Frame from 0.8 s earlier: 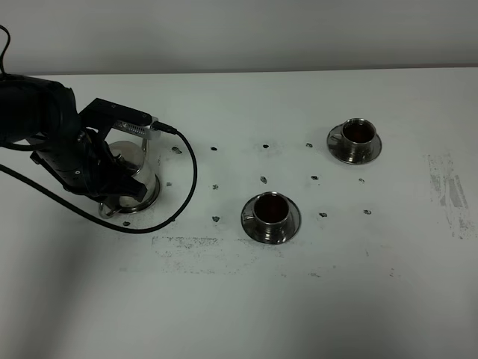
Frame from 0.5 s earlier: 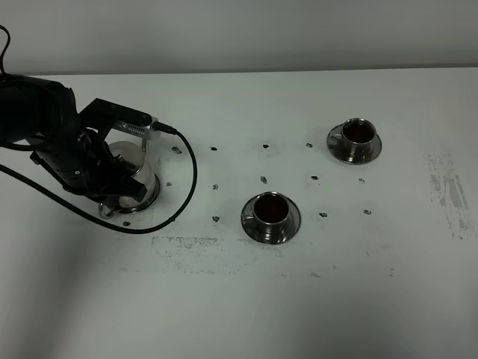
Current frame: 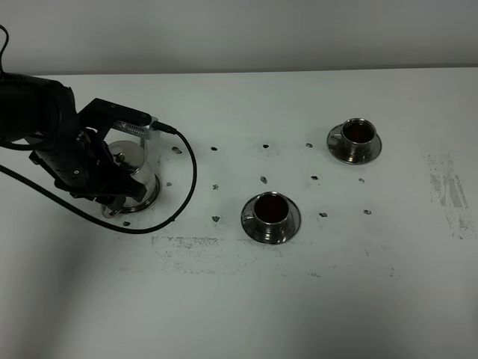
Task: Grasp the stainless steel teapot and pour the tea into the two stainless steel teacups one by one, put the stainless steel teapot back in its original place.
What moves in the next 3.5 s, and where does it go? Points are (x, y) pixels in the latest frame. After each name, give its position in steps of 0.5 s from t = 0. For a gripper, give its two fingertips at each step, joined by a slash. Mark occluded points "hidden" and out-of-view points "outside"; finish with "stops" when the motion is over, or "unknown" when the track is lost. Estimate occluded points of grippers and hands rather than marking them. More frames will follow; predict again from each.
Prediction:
black robot gripper: (119, 209)/(105, 202) (112, 170)/(93, 175) (37, 140)/(7, 138) outside outside outside outside outside

